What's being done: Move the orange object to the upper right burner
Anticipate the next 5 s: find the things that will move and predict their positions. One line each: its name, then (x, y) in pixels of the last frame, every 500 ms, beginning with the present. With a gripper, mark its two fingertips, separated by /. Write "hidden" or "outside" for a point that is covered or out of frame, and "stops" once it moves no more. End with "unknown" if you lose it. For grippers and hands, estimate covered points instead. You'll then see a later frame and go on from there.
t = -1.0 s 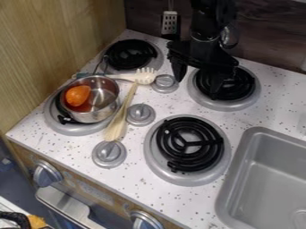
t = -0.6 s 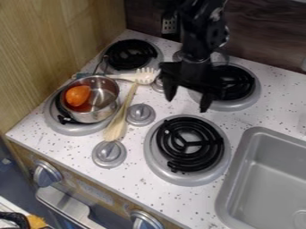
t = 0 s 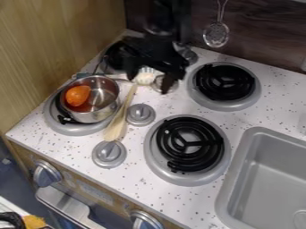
orange toy carrot: (78, 95) (78, 95) (78, 95) (77, 95) (78, 95) (82, 95) (84, 96) (88, 88) (120, 68) (175, 81) (208, 84)
black robot gripper: (131, 80)/(164, 93) (86, 69)/(118, 79) (72, 75)/(102, 84) (71, 90)/(101, 98) (68, 94)/(99, 102) (68, 100)/(98, 107) (71, 101)/(97, 108) (75, 91)/(100, 100) (104, 71)/(131, 82) (160, 83)/(186, 93) (198, 83)/(219, 93)

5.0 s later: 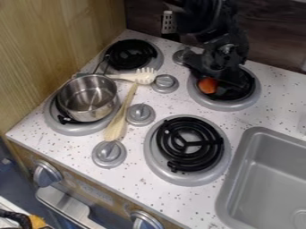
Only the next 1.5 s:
orange toy carrot: (208, 84) (220, 77) (221, 77) (225, 78)
black robot gripper: (198, 83)/(219, 93) (210, 78)/(230, 85) (208, 78)/(237, 84) (205, 82)/(237, 91)

